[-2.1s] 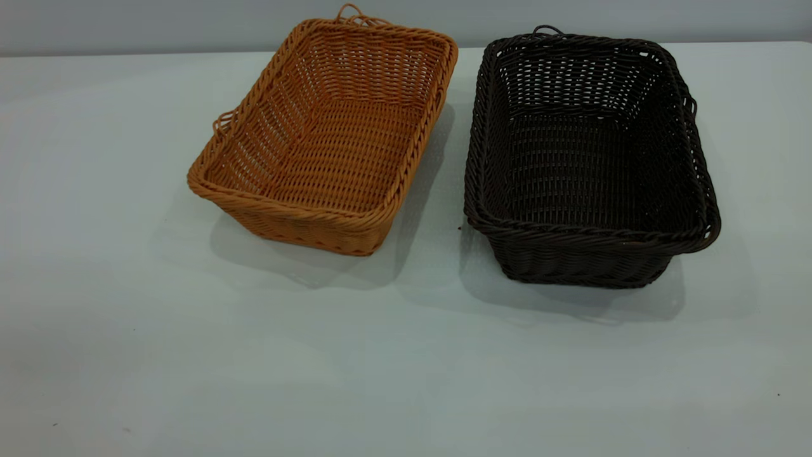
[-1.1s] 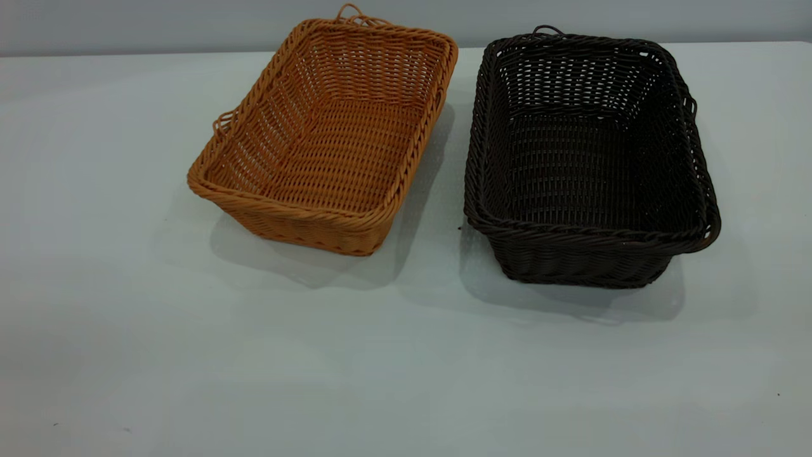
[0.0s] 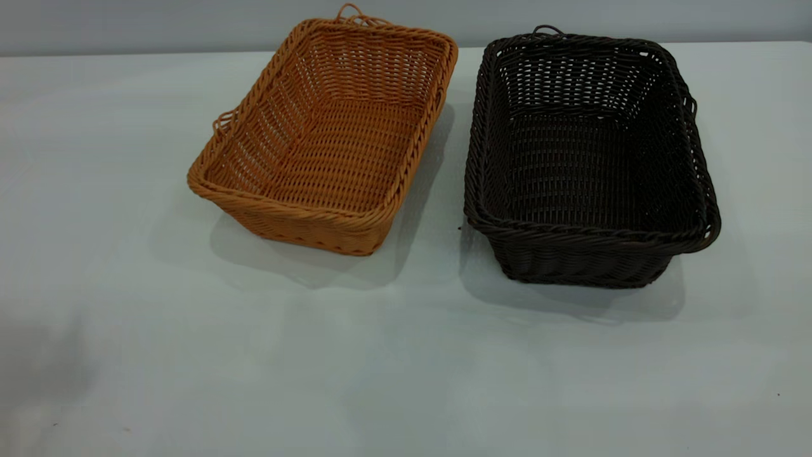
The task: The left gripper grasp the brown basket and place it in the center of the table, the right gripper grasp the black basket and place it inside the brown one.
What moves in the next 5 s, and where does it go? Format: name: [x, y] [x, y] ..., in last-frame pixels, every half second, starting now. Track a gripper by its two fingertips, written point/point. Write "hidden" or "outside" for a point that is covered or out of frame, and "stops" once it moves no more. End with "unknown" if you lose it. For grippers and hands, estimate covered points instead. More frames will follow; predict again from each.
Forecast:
brown wicker basket: [326, 137] [326, 137] [326, 137] [326, 133] [327, 121] [287, 47] [326, 96] [384, 177] [424, 220] [436, 224] [436, 222]
black wicker basket: [589, 159] [589, 159] [589, 159] [589, 159] [589, 159] [590, 157] [650, 106] [726, 43] [753, 17] [665, 37] [513, 94]
robot's left gripper: outside outside [208, 67]/[255, 75] [257, 118]/[290, 124] [274, 84]/[280, 86] outside outside [379, 78]/[381, 83] [462, 148]/[460, 166] outside/[399, 26] outside
robot's right gripper: outside outside outside [800, 150]/outside [587, 193]/[641, 252] [549, 235]/[586, 290] [636, 186]/[641, 193] outside outside outside [653, 105]/[661, 111]

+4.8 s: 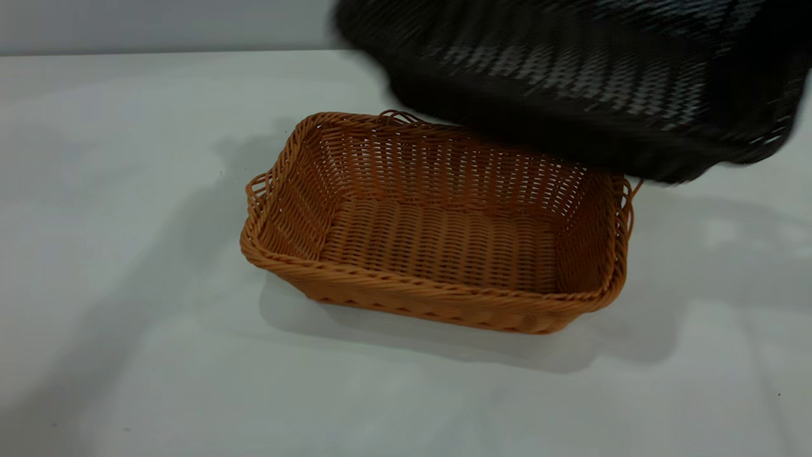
brown wicker basket: [436, 222] [436, 222] [438, 210] [439, 198] stops
black wicker basket: [581, 57] [444, 132] [444, 151] [444, 169] stops
robot's right gripper: [747, 66]/[753, 73] [612, 146]/[620, 151] [600, 196]/[611, 201] [571, 104]/[625, 123] outside outside outside outside outside stops

